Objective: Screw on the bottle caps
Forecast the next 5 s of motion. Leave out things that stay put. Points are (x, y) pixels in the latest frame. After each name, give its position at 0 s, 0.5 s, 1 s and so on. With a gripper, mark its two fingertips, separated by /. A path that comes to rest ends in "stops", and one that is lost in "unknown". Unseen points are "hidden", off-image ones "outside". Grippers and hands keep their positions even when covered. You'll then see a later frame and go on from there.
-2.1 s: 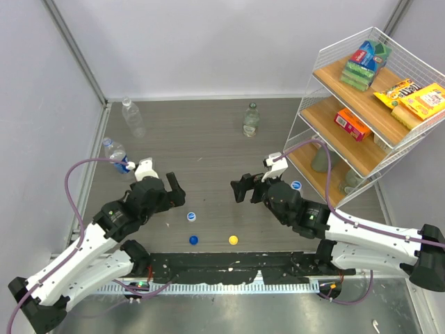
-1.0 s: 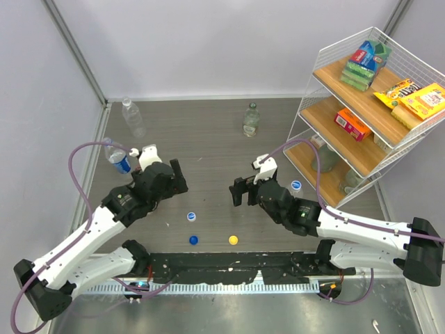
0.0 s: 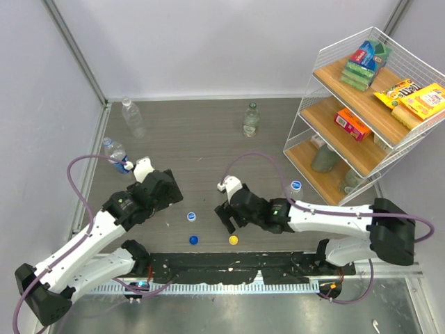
yellow bottle cap: (233, 240) (233, 240) (230, 237) (227, 237) (228, 219) (230, 195) (227, 187) (226, 185) (225, 183) (224, 179) (226, 176)
robot's left gripper: (154, 201)/(178, 191) (160, 202)/(184, 193) (163, 202)/(186, 194) (163, 203)/(187, 195) (184, 199)/(204, 192) (223, 182)/(228, 177) (230, 177)/(227, 175) stops
robot's right gripper: (224, 221)/(241, 206) (235, 237)/(244, 230) (233, 235)/(238, 232) (228, 235)/(230, 234) (226, 223)/(226, 223) (232, 185)/(232, 185) (232, 182)/(232, 181) (230, 180)/(230, 180) (228, 176)/(228, 176) (229, 172)/(229, 172) (229, 169)/(229, 169)

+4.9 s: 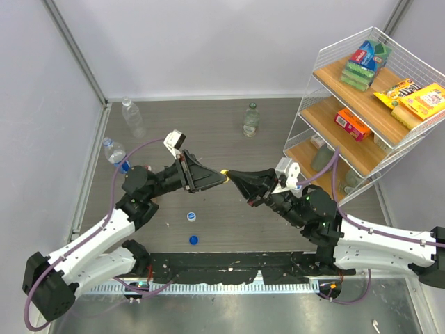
robot's left gripper: (228, 178)/(226, 176) (229, 179)/(228, 178) (226, 179)/(225, 179) (224, 177)/(224, 177) (225, 180)/(224, 180) (225, 182)/(224, 182) (220, 175)/(221, 177) (218, 177)/(219, 180) (220, 182)/(219, 184) (221, 186)/(221, 188) (221, 187)/(221, 189)
robot's right gripper: (229, 170)/(229, 170) (230, 168)/(230, 168) (230, 173)/(233, 169) (231, 185)/(243, 168) (230, 198)/(242, 172) (220, 197)/(229, 176) (247, 176)/(262, 164) (236, 172)/(253, 168) (226, 185)/(240, 177) (220, 192)/(231, 181) (219, 194)/(226, 186)

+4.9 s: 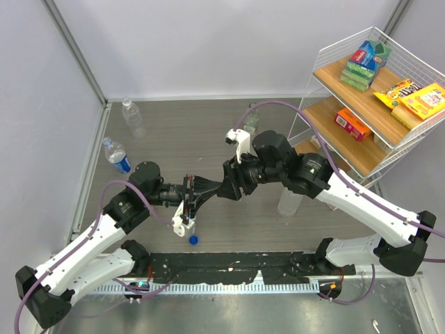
yellow bottle cap: hidden hidden (239, 179) (243, 179) (244, 179) (245, 179) (245, 179) (245, 179) (251, 155) (251, 130) (247, 135)
robot's left gripper: (221, 187)/(221, 189) (222, 189)/(221, 189) (222, 165)/(224, 196) (224, 146)/(243, 157) (231, 156)/(243, 156) (235, 176)/(242, 176) (242, 178)/(247, 178) (243, 179)/(243, 179) (247, 170)/(247, 169) (252, 128)/(252, 128) (248, 133)/(248, 133)
robot's right gripper: (218, 194)/(227, 186) (220, 192)/(226, 186) (238, 177)/(255, 168) (252, 167)/(272, 159) (267, 163)/(286, 156) (270, 165)/(290, 158) (272, 164)/(293, 159) (272, 164)/(293, 159) (267, 168)/(287, 159) (247, 166)/(263, 151) (259, 141)/(269, 139)

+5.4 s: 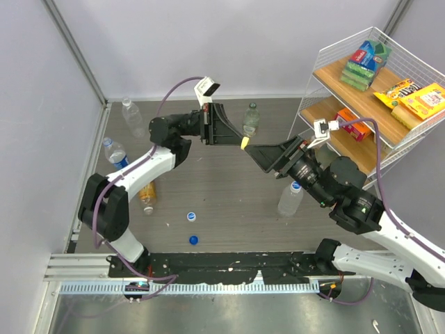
yellow bottle cap: (245, 143) (243, 149) (239, 153) (239, 153) (238, 153) (238, 153) (238, 152) (238, 152) (250, 154) (264, 154) (267, 155)
robot's left gripper: (246, 140)/(246, 140) (244, 147)/(244, 147) (241, 149)/(241, 149) (241, 149)/(241, 149) (241, 149)/(241, 149) (240, 149)/(240, 150) (240, 150)/(240, 150) (243, 148)/(236, 155) (238, 141)/(229, 150) (203, 111)/(219, 116) (146, 181)/(169, 170)
robot's right gripper: (246, 146)/(256, 148) (243, 144)/(247, 147) (235, 146)/(238, 149) (239, 148)/(240, 150) (238, 149)/(240, 151) (233, 152)/(235, 153) (235, 152)/(237, 153) (233, 153)/(235, 154) (247, 155)/(250, 156) (260, 155)/(266, 156) (262, 155)/(269, 155)

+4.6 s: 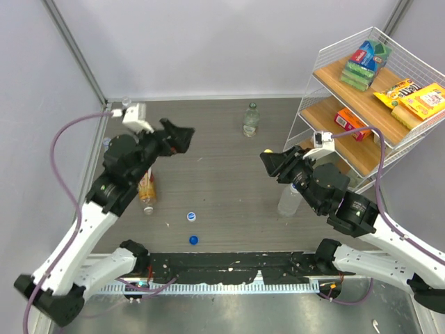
yellow bottle cap: (268, 154) (267, 156) (270, 157) (271, 158) (272, 158) (274, 158) (278, 157) (278, 157) (266, 154) stops
amber bottle with red label: (146, 190) (146, 190) (146, 190) (152, 181) (158, 173) (162, 169) stops
robot's left gripper: (172, 130)/(194, 128) (138, 192)/(161, 178) (135, 202)/(157, 188) (150, 194)/(171, 182) (168, 184)/(188, 175) (186, 170)/(206, 164) (202, 129)/(218, 144) (177, 146)/(180, 171) (165, 155)/(166, 178) (166, 156)/(169, 178) (168, 163)/(170, 182)
robot's right gripper: (263, 154)/(269, 155) (262, 156)/(270, 157) (265, 158)/(273, 158) (267, 158)/(274, 158) (267, 158)/(274, 158) (268, 159)/(276, 159) (272, 157)/(280, 158) (272, 157)/(280, 158) (260, 155)/(269, 155) stops

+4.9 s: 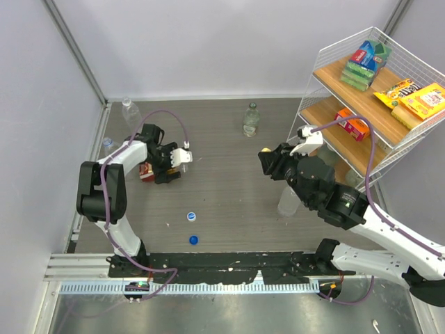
yellow bottle cap: (266, 152) (265, 151) (262, 152) (259, 151) (260, 152) (238, 178) (234, 182) (231, 185) (228, 187) (227, 184) (225, 171)
amber bottle with red label: (163, 170) (163, 170) (162, 171) (175, 151) (212, 153) (211, 195) (211, 197) (211, 198) (211, 198) (211, 196) (210, 184)
robot's left gripper: (168, 162)/(169, 182) (165, 163)/(168, 184) (158, 164)/(163, 183) (168, 155)/(172, 169) (212, 134)/(217, 148) (216, 188)/(213, 205) (217, 191)/(213, 208) (217, 193)/(213, 209) (217, 193)/(212, 209) (217, 190)/(214, 206) (213, 177)/(213, 193)
robot's right gripper: (261, 153)/(269, 153) (260, 152)/(269, 152) (257, 153)/(266, 152) (254, 152)/(262, 152) (255, 154)/(263, 152) (235, 182)/(240, 174) (227, 192)/(230, 183) (231, 189)/(234, 181) (228, 193)/(230, 185) (226, 189)/(229, 180) (222, 175)/(229, 170)

